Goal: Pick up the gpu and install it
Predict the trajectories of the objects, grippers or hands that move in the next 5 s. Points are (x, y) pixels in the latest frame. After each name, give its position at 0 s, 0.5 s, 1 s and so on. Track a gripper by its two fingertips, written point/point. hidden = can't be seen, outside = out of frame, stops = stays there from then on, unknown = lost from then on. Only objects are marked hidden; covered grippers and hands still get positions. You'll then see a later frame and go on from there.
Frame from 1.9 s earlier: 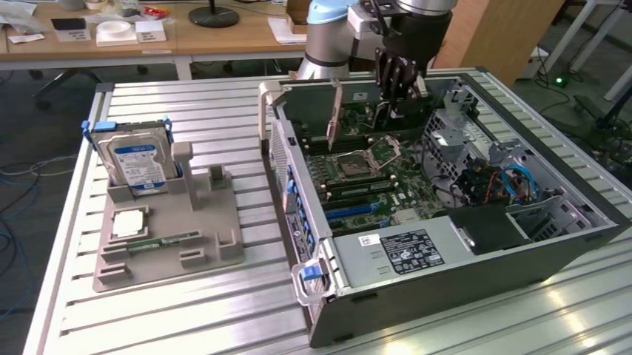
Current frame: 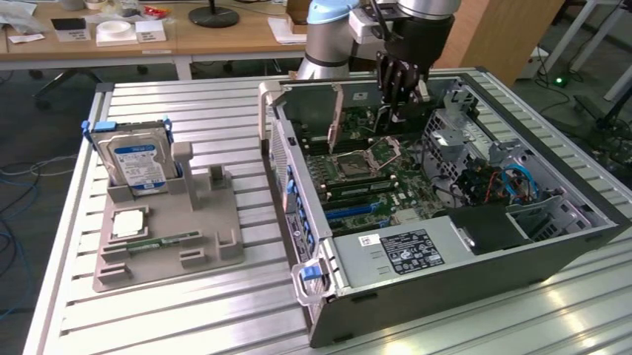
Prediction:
graphics card: (382, 116) (380, 120) (375, 126) (375, 131) (375, 136) (374, 143) (373, 147) (370, 152) (369, 156) (369, 159) (367, 163)
gripper: (386, 123)/(390, 130) (384, 126)/(389, 134) (379, 129)/(383, 137) (377, 134)/(381, 142) (380, 141)/(383, 149) (379, 147)/(383, 155) (377, 151)/(381, 159) (374, 155)/(377, 163) (372, 158)/(376, 166) (373, 164)/(377, 172) (370, 167)/(373, 175)

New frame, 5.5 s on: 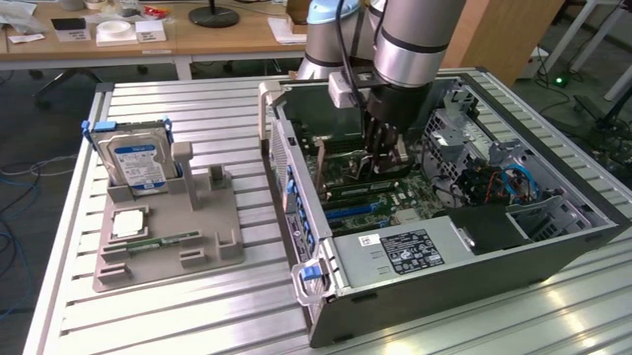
graphics card: (365, 167) (364, 170) (363, 173) (362, 177) (361, 179) (361, 180) (361, 182) (361, 184) (360, 186) stops
gripper: (369, 170)/(373, 178) (369, 173)/(372, 182) (368, 177)/(371, 185) (366, 179)/(370, 188) (365, 181)/(369, 189) (365, 184)/(369, 192) (365, 185)/(369, 194) (365, 187)/(369, 196) (365, 190)/(368, 198) stops

